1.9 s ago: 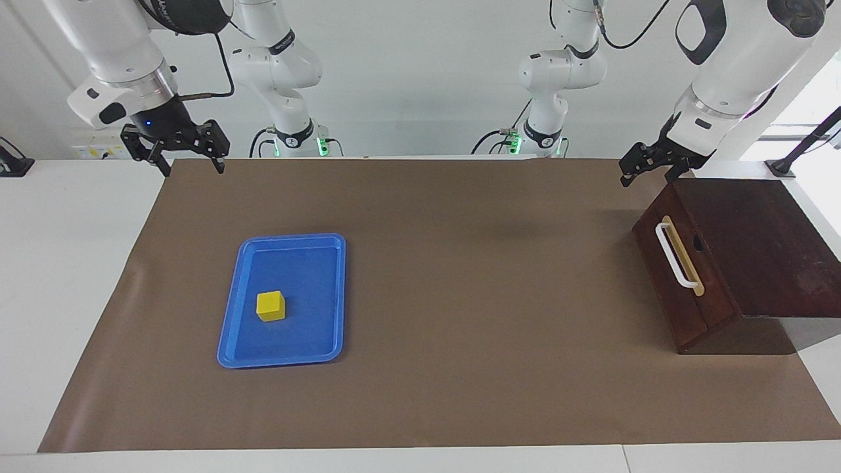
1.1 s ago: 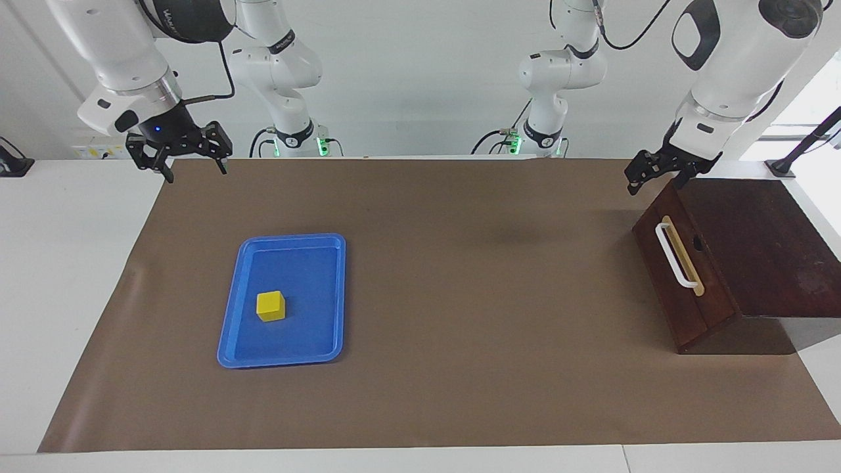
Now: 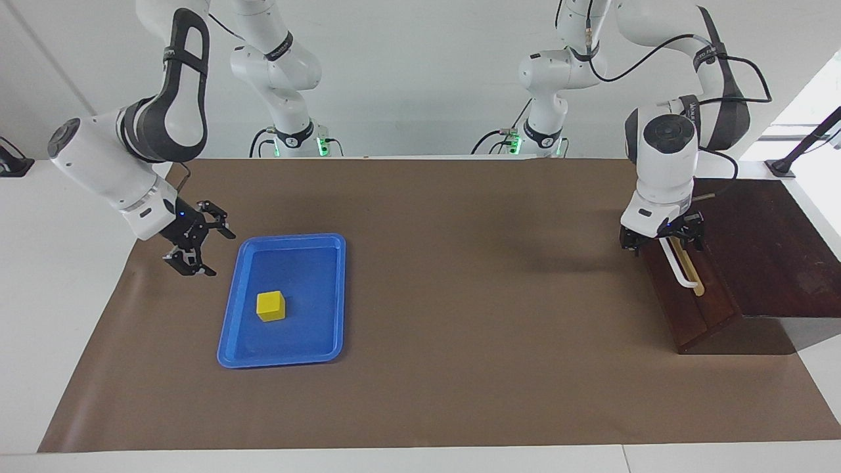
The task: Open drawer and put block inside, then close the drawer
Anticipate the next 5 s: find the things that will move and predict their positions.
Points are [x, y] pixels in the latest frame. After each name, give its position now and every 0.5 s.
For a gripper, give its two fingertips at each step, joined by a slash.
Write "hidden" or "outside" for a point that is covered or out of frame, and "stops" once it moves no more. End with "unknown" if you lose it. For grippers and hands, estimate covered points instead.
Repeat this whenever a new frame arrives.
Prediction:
yellow block: [271, 306] [271, 306] [271, 306] [271, 306] [271, 306] [271, 306] [271, 306] [271, 306] [277, 294] [308, 261] [379, 230]
wooden drawer with white handle: [725, 265] [725, 265] [725, 265] [715, 265] [671, 263] stops
robot's left gripper: [640, 253]/[683, 245] [634, 263]/[677, 257] [635, 269]/[678, 263] [610, 275]/[652, 270] [573, 274]/[613, 268] [572, 274]/[611, 268] [569, 274]/[609, 268] [569, 273]/[608, 266] [572, 260]/[612, 251] [579, 247]/[606, 225] [557, 243]/[561, 210]
robot's right gripper: [213, 273]/[231, 239] [241, 290]/[248, 256] [251, 311]/[253, 278] [261, 317]/[263, 283] [262, 321]/[263, 289] [266, 324]/[266, 292] [269, 323]/[269, 292] [272, 318]/[272, 299] [276, 309]/[277, 288] [317, 265]/[318, 243] [395, 237]/[395, 214]

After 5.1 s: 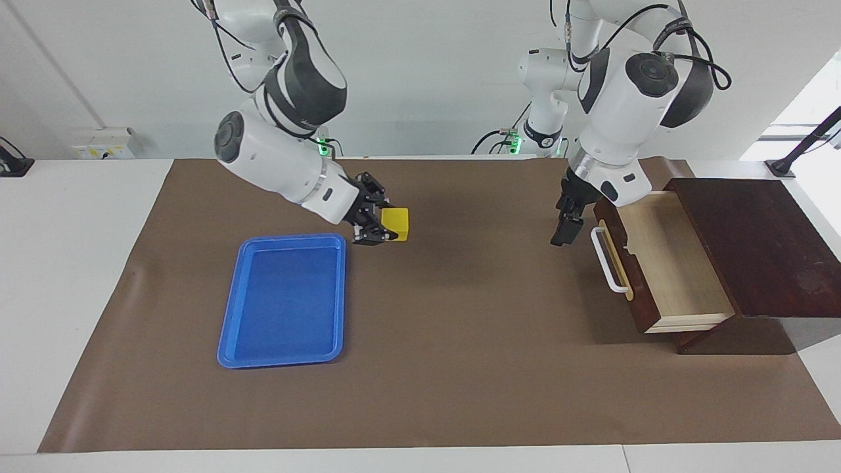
yellow block: [394, 225] [465, 208] [465, 209] [465, 209] [466, 209] [469, 209] [519, 208] [616, 215] [665, 231] [647, 239] [647, 244]
robot's left gripper: [551, 242]/[552, 208] [515, 232]/[510, 198] [497, 227]/[488, 194] [480, 223]/[471, 190] [479, 221]/[473, 200] [480, 221]/[474, 202] [533, 217]/[524, 198] [648, 222]/[638, 202] [683, 249]/[673, 230] [659, 252]/[652, 233] [675, 248]/[663, 216]
robot's right gripper: [413, 233]/[412, 211] [467, 218]/[463, 198] [467, 220]/[463, 201] [470, 219]/[467, 200] [470, 218]/[466, 199] [469, 221]/[465, 198] [466, 226]/[460, 193] [408, 232]/[409, 194] [296, 238]/[316, 200] [218, 210]/[258, 181] [184, 172]/[233, 163]

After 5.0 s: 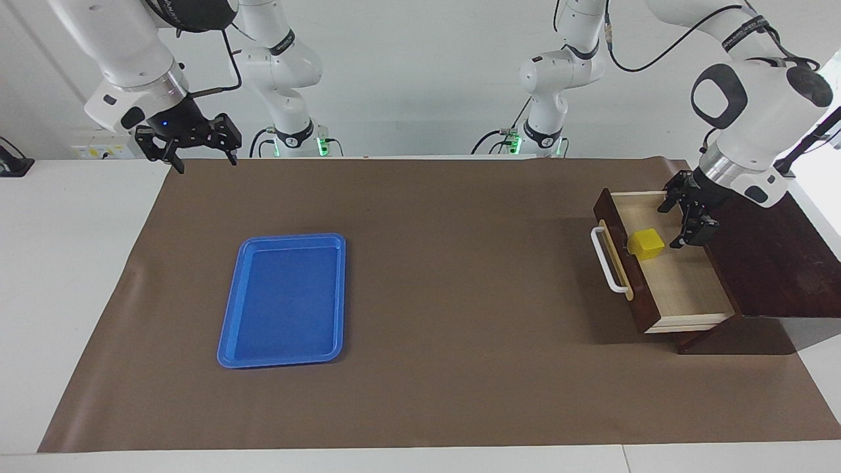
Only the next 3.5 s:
wooden drawer with white handle: [666, 264] [666, 264] [675, 263] [714, 265] [725, 265] stops
robot's left gripper: [676, 247]/[663, 214] [604, 255]/[596, 221] [632, 268]/[619, 235] [682, 268]/[664, 236] [695, 264]/[678, 232] [667, 225]/[674, 194] [635, 202]/[666, 184] [625, 199]/[665, 191]
robot's right gripper: [184, 171]/[233, 162] [173, 168]/[222, 166] [170, 169]/[219, 167] stops

